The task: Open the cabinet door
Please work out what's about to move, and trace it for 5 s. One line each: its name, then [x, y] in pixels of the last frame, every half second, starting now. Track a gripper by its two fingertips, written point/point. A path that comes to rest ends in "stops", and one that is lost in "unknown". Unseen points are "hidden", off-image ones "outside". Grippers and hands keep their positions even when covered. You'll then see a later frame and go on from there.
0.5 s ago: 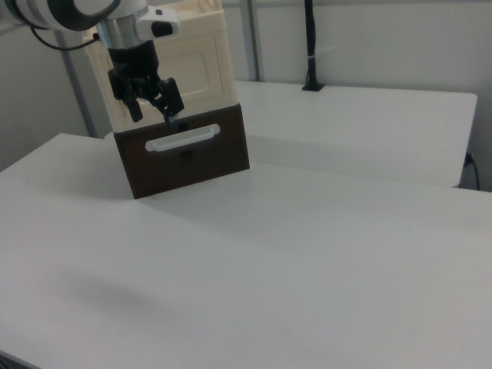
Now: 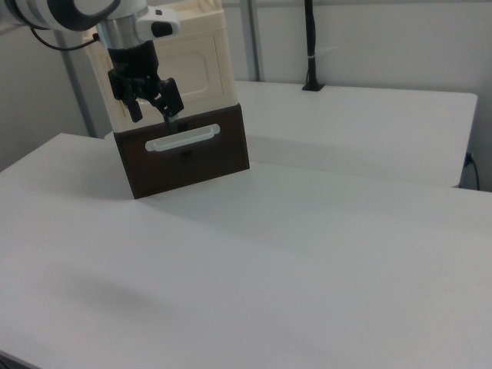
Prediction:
gripper: [173, 131]/[141, 121] [173, 131]/[140, 121] [171, 130]/[137, 123] [164, 112]/[123, 113] [151, 82]/[115, 83] [136, 70]/[116, 70] [127, 65]/[110, 66] [123, 67]/[110, 68] [124, 73]/[111, 74] [122, 73]/[116, 73] [122, 73]/[116, 74]

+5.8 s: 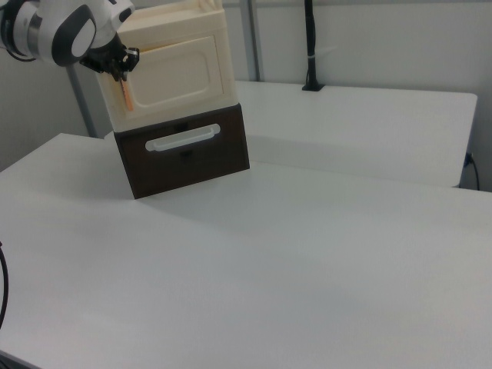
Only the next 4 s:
cream cabinet door with copper handle: [168, 78] [176, 79] [188, 81] [212, 83] [233, 83] [240, 80] stops
gripper: [125, 78]/[120, 78] [133, 82]/[128, 83] [169, 90]/[156, 90] [238, 103]/[206, 100] [277, 108]/[237, 102] [259, 119]/[218, 111] [198, 120]/[159, 109] [168, 123]/[131, 114] [164, 130]/[128, 124]

